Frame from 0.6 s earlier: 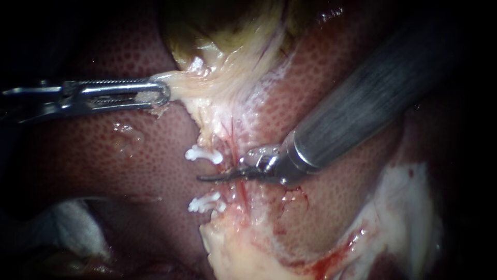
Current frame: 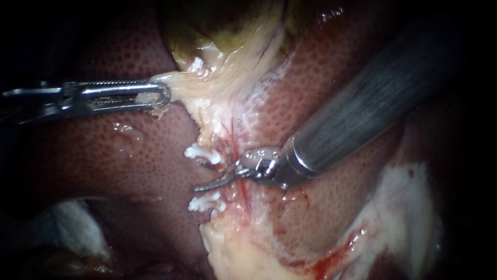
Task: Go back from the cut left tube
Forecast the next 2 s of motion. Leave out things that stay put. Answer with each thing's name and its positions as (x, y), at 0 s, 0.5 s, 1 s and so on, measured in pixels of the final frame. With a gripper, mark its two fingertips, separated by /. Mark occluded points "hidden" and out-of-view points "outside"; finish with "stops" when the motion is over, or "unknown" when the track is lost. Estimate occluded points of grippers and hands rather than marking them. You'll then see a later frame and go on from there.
left gripper: (169, 89)/(169, 98) (168, 89)/(168, 98) (169, 88)/(169, 98) (184, 93)/(184, 102) (223, 106)/(223, 116)
right gripper: (199, 163)/(193, 190) (234, 166)/(235, 196) (271, 162)/(277, 196) (307, 139)/(311, 175) (308, 139)/(311, 177)

